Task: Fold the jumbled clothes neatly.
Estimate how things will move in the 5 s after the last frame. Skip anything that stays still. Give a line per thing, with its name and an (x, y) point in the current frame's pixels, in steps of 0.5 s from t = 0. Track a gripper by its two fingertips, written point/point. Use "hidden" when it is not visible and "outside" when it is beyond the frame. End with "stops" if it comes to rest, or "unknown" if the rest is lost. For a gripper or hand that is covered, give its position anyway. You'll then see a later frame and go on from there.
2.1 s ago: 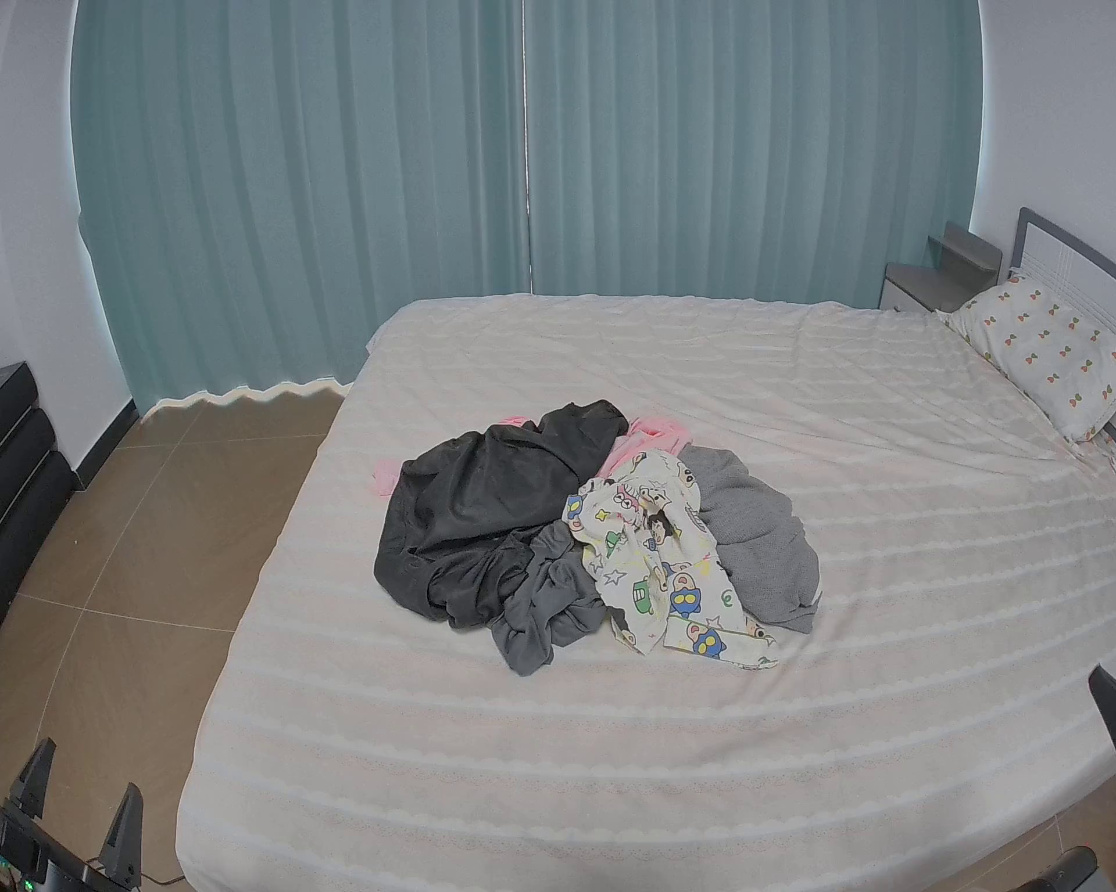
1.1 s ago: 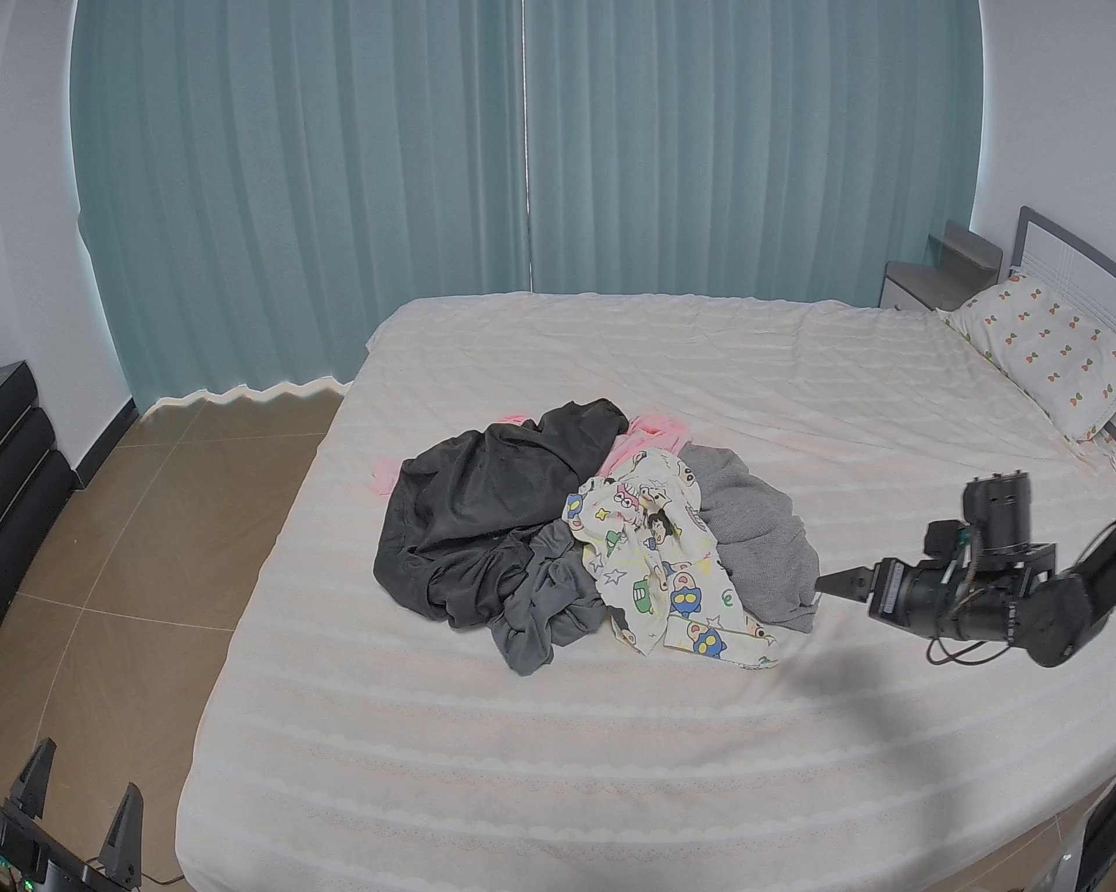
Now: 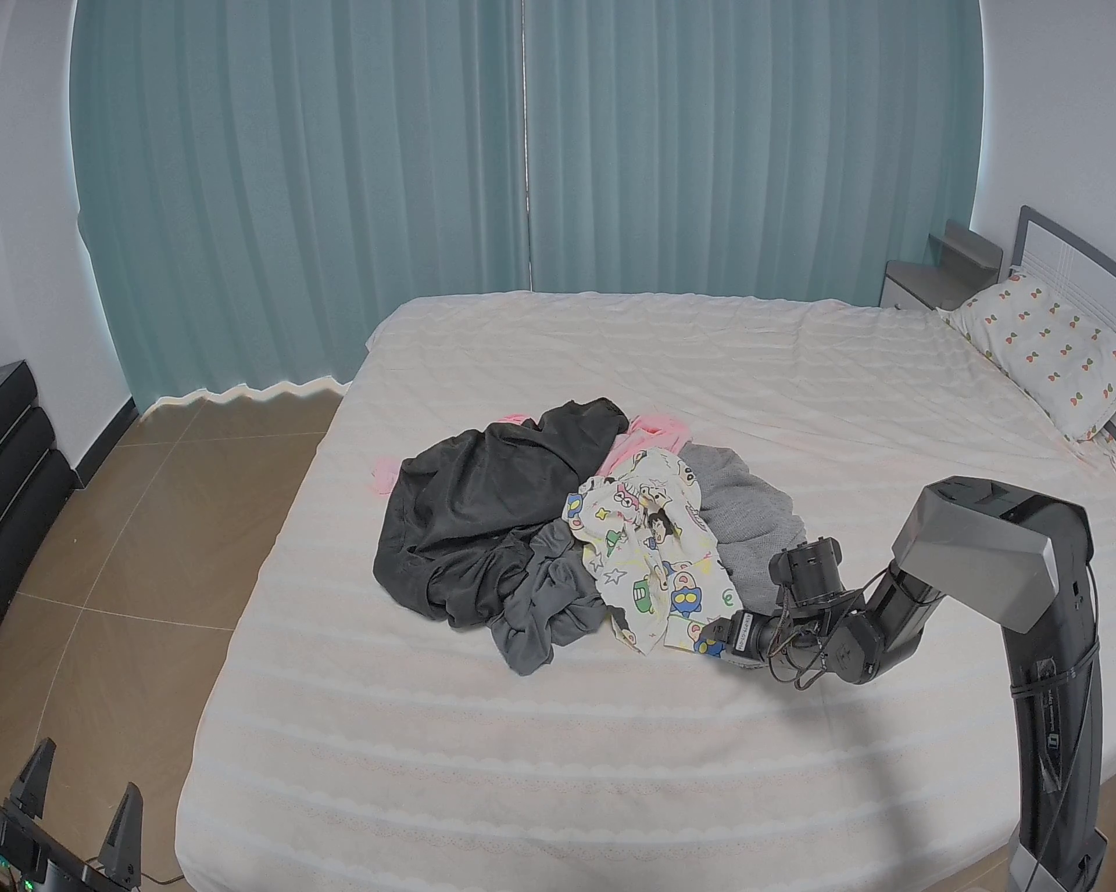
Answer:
white cartoon-print pajama shirt: (659, 561) (657, 559) (662, 558) (668, 550) (688, 539) (733, 495) (722, 450) (673, 438) (673, 436) (693, 436) (683, 436)
robot's left gripper: (54, 743)/(133, 786) (54, 743)/(133, 786) (54, 743)/(133, 786) (54, 742)/(135, 787) (57, 740)/(142, 794) (46, 644)/(85, 755) (253, 649)/(299, 749) (395, 599)/(511, 644) (465, 600)/(587, 622) (503, 581)/(624, 591) (528, 546)/(650, 542)
robot's right gripper: (705, 631)/(768, 648) (729, 640)/(733, 641) (746, 644)/(750, 644) (778, 605)/(782, 606) (793, 463)/(797, 465) (819, 222)/(822, 226) (762, 61)/(766, 67) (695, 60)/(700, 66) (714, 50)/(718, 57) (728, 50)/(732, 57) (728, 55)/(732, 62)

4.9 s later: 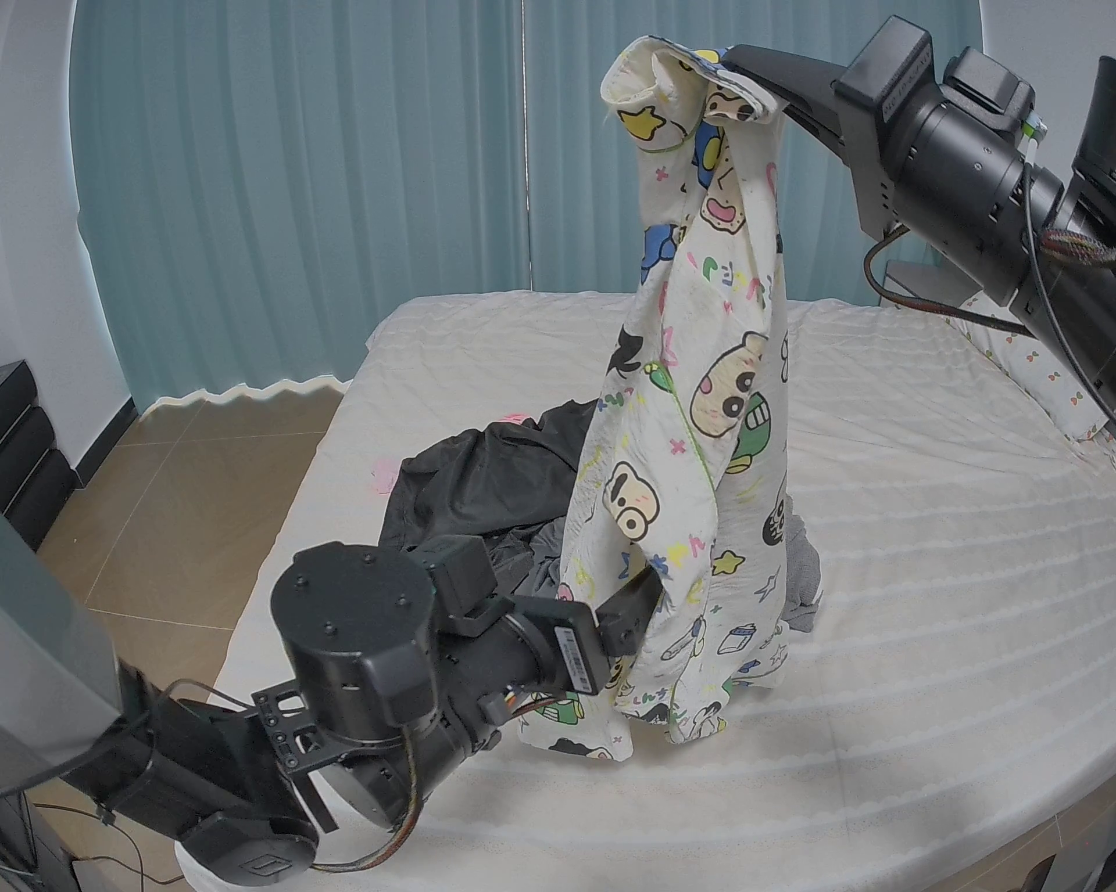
white cartoon-print pajama shirt: (682, 436) (687, 433) (700, 432) (720, 469) (741, 505) (711, 493) (629, 390) (642, 415) (666, 413) (686, 418) (696, 441)
robot's left gripper: (528, 555)/(651, 556) (498, 570)/(609, 564) (488, 632)/(593, 635) (514, 640)/(582, 643) (492, 591)/(497, 590) (410, 405)/(415, 403) (264, 124)/(268, 119) (253, 274)/(257, 270) (267, 309)/(270, 306) (278, 322)/(281, 318) (294, 322)/(298, 319)
robot's right gripper: (728, 55)/(732, 62) (741, 46)/(745, 53) (761, 26)/(764, 34) (776, 41)/(779, 48) (872, 139)/(874, 144) (939, 242)/(941, 246) (984, 158)/(985, 163) (998, 126)/(998, 132) (1016, 102)/(1016, 109) (1037, 90)/(1037, 97) (1050, 80)/(1050, 87)

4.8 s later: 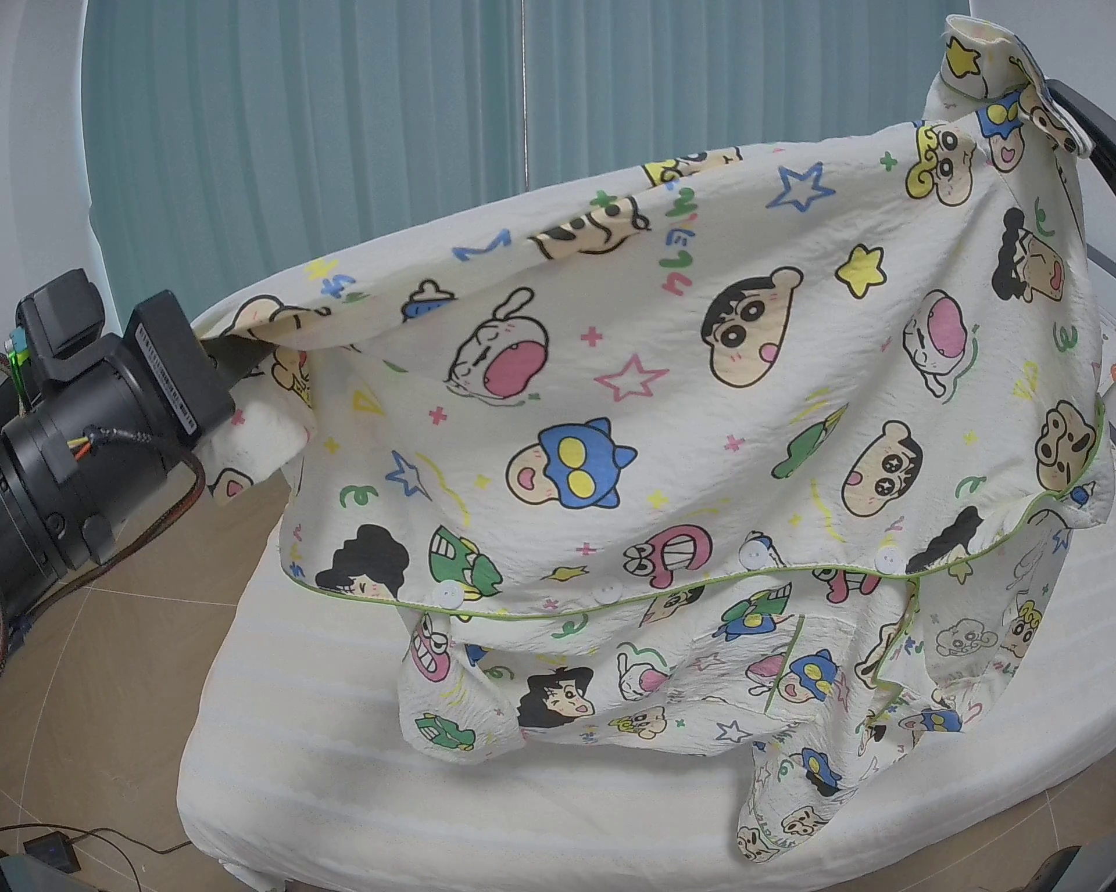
white cartoon-print pajama shirt: (696, 441) (696, 441) (696, 441) (690, 437) (681, 431) (672, 439) (675, 455) (689, 508) (696, 573) (705, 576) (717, 577)
robot's left gripper: (292, 325)/(296, 321) (296, 323)/(300, 319) (299, 328)/(303, 324) (307, 332)/(311, 328) (309, 335)/(313, 331) (310, 337)/(314, 333) (305, 350)/(309, 346) (286, 372)/(289, 368) (293, 472)/(297, 470) (364, 496)/(368, 494) (435, 449)/(439, 446)
robot's right gripper: (1047, 80)/(1046, 87) (1048, 79)/(1048, 86) (1044, 85)/(1044, 91) (1033, 89)/(1033, 95) (1021, 93)/(1021, 100) (1011, 96)/(1011, 102) (1031, 108)/(1030, 115) (1071, 107)/(1070, 113) (1043, 191)/(1041, 197) (972, 246)/(972, 251) (910, 268)/(911, 272)

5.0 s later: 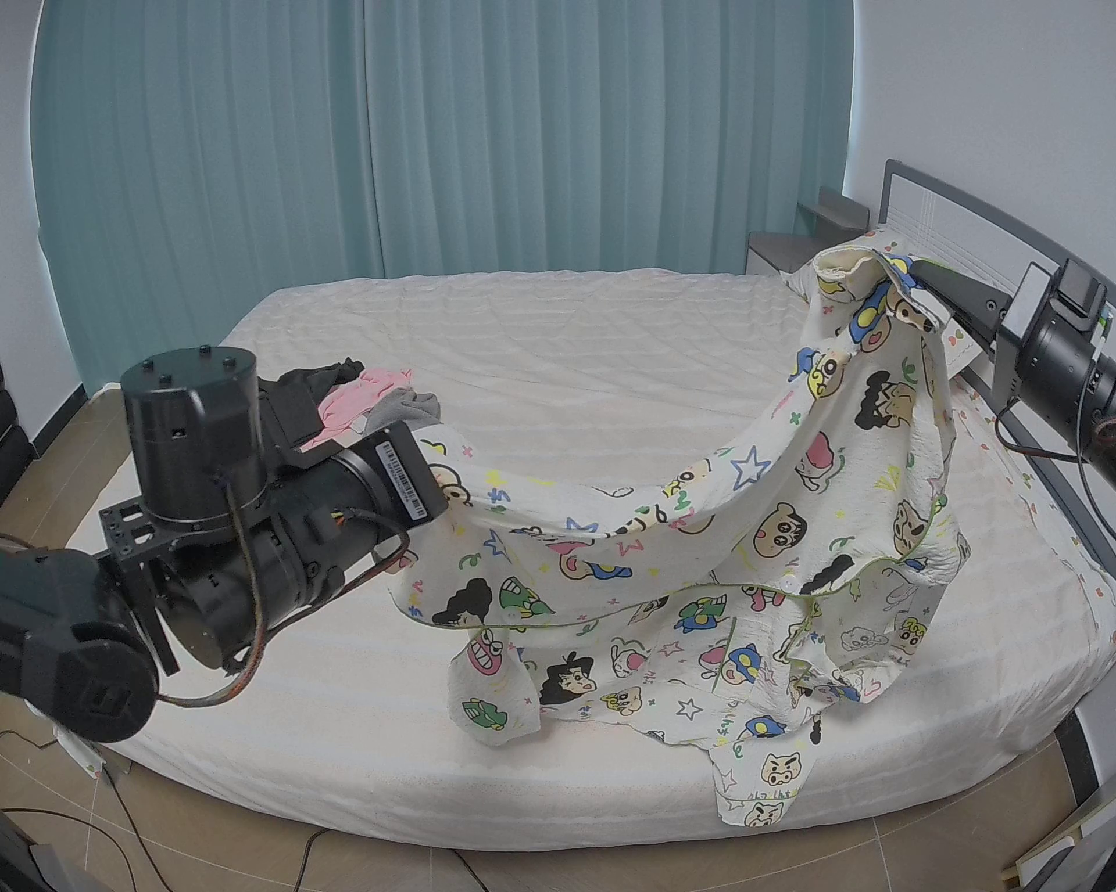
white cartoon-print pajama shirt: (717, 577) (711, 584) (694, 617) (677, 645) (666, 656) (662, 660) stops
robot's left gripper: (435, 449)/(439, 446) (453, 448)/(457, 446) (484, 477)/(488, 475) (495, 492)/(499, 490) (475, 491)/(482, 488) (404, 484)/(468, 455) (388, 484)/(452, 458) (395, 475)/(460, 434) (391, 559)/(462, 510) (407, 575)/(484, 522) (404, 570)/(481, 516)
robot's right gripper: (910, 268)/(911, 272) (887, 290)/(889, 294) (852, 335)/(854, 339) (813, 416)/(816, 419) (776, 433)/(800, 455) (781, 420)/(820, 460) (814, 511)/(854, 544) (833, 597)/(874, 616) (820, 627)/(861, 638) (802, 653)/(844, 664) (825, 647)/(827, 648)

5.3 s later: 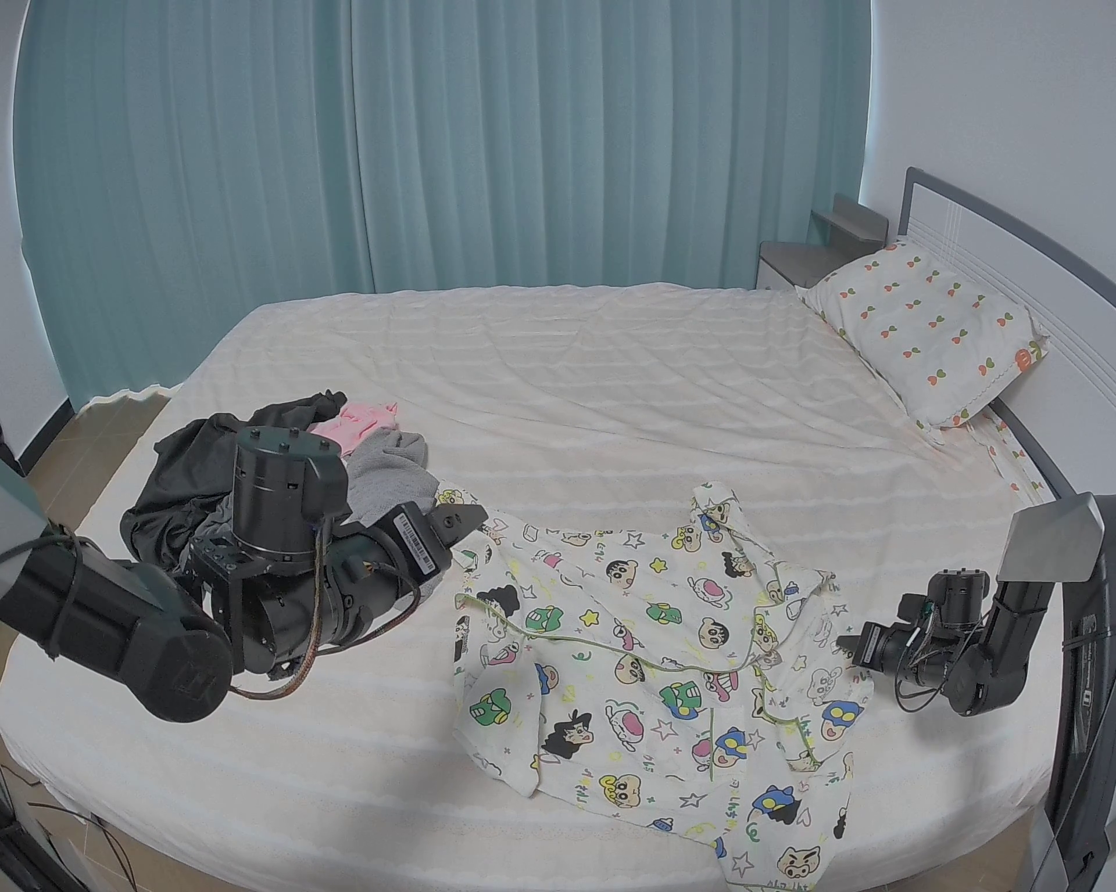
white cartoon-print pajama shirt: (661, 666) (675, 661) stops
robot's left gripper: (400, 577)/(479, 524) (410, 661)/(494, 622) (471, 738)/(560, 717) (525, 745)/(612, 724) (552, 738)/(578, 732) (502, 716)/(506, 715) (429, 690)/(432, 690) (404, 687)/(407, 687) (400, 625)/(403, 625) (377, 636)/(445, 635) (372, 706)/(452, 718)
robot's right gripper: (847, 635)/(849, 636) (901, 611)/(903, 612) (914, 600)/(916, 601) stops

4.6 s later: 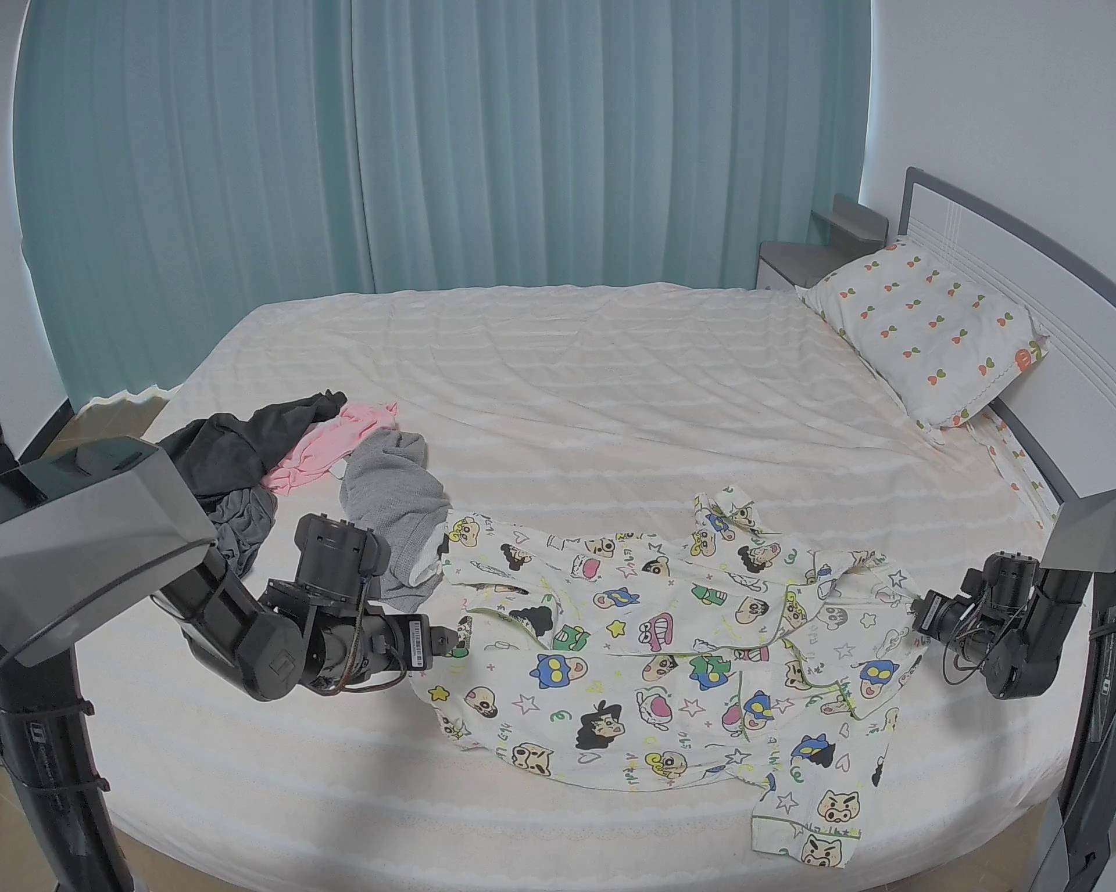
robot's left gripper: (371, 644)/(452, 643) (372, 721)/(452, 743) (407, 732)/(495, 751) (408, 732)/(492, 759) (410, 712)/(494, 739) (394, 713)/(475, 743) (343, 710)/(418, 757) (289, 708)/(363, 762) (284, 727)/(360, 785) (292, 761)/(367, 816) (298, 780)/(374, 825)

